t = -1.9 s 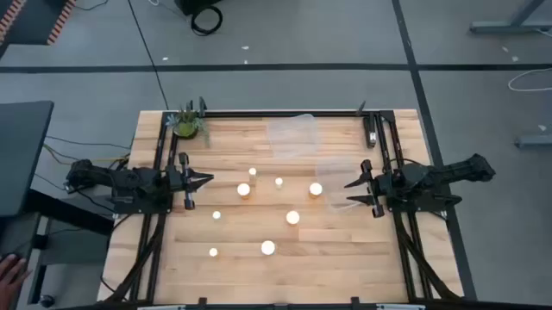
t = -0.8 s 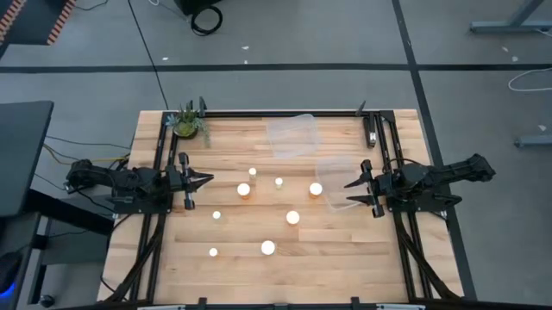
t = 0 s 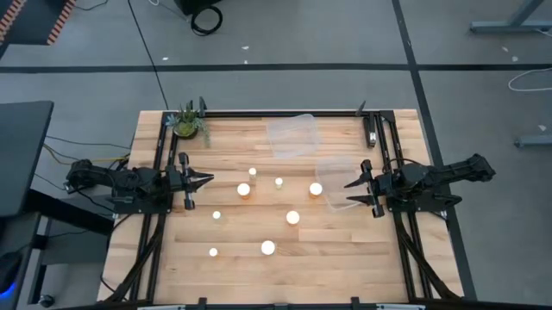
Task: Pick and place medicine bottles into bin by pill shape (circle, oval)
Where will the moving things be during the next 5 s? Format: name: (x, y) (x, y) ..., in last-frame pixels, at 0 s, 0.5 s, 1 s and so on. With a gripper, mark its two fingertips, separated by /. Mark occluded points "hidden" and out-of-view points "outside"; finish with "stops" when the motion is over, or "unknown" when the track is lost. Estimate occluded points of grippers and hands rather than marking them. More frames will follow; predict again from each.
robot's right gripper: (346, 198)/(343, 187) (346, 198)/(343, 187) (346, 198)/(343, 187) (345, 173)/(347, 163) (346, 155)/(350, 147) (339, 162)/(343, 155) (334, 159)/(338, 153) (320, 169)/(323, 162) (311, 182)/(312, 171) (304, 195)/(302, 181) (306, 202)/(304, 187)

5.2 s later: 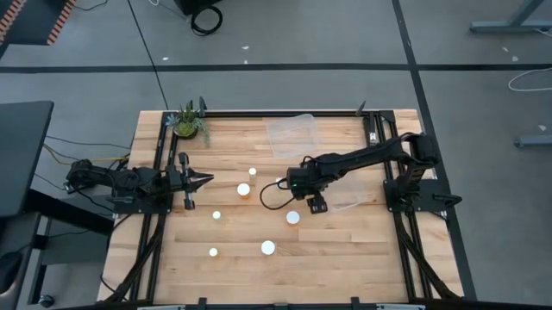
robot's right gripper: (310, 202)/(307, 187) (314, 201)/(310, 186) (314, 198)/(310, 184) (312, 194)/(309, 182) (309, 190)/(305, 178) (309, 185)/(305, 172) (317, 183)/(315, 169) (333, 182)/(334, 169) (338, 181)/(340, 169) stops

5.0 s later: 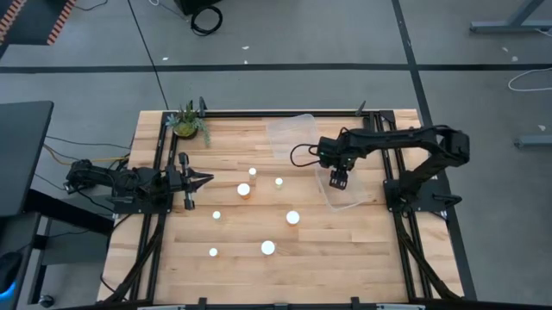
robot's right gripper: (336, 178)/(340, 167) (336, 173)/(340, 163) (335, 171)/(340, 159) (328, 170)/(331, 156) (309, 192)/(309, 177) (299, 207)/(298, 191) (294, 217)/(291, 201) (291, 222)/(287, 206) (286, 223)/(282, 207) stops

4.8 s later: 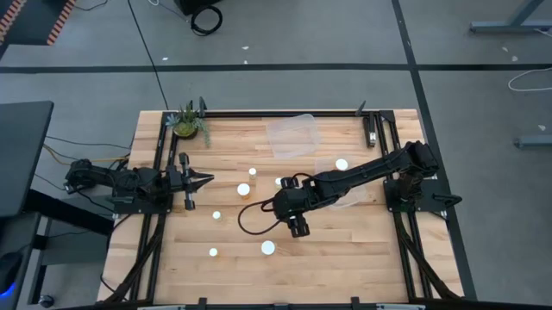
robot's right gripper: (284, 221)/(281, 204) (285, 226)/(280, 210) (290, 228)/(285, 212) (293, 225)/(289, 212) (300, 219)/(297, 206) (305, 210)/(304, 197) (309, 201)/(309, 188) (323, 192)/(325, 179) (331, 182)/(335, 171) (324, 177)/(328, 167) (323, 175)/(328, 165)

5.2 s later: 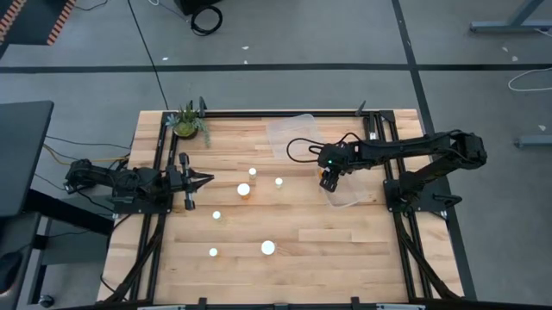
robot's right gripper: (322, 175)/(328, 165) (323, 174)/(328, 164) (322, 175)/(328, 165) (322, 175)/(328, 165) (322, 175)/(328, 163) (320, 173)/(327, 161) (309, 177)/(315, 164) (297, 195)/(300, 181) (280, 193)/(282, 178) (273, 188)/(274, 173) (274, 191)/(274, 177)

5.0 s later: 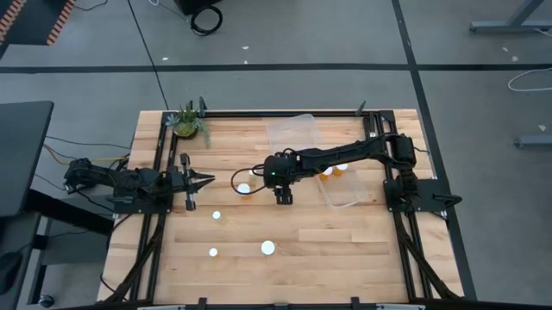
robot's right gripper: (274, 191)/(274, 177) (278, 189)/(278, 178) (281, 181)/(281, 174) (282, 182)/(283, 173) (283, 188)/(283, 176) (276, 189)/(276, 176) (275, 191)/(273, 176) (276, 189)/(275, 178) (278, 184)/(278, 177) (280, 172)/(281, 165) (284, 154)/(285, 147)

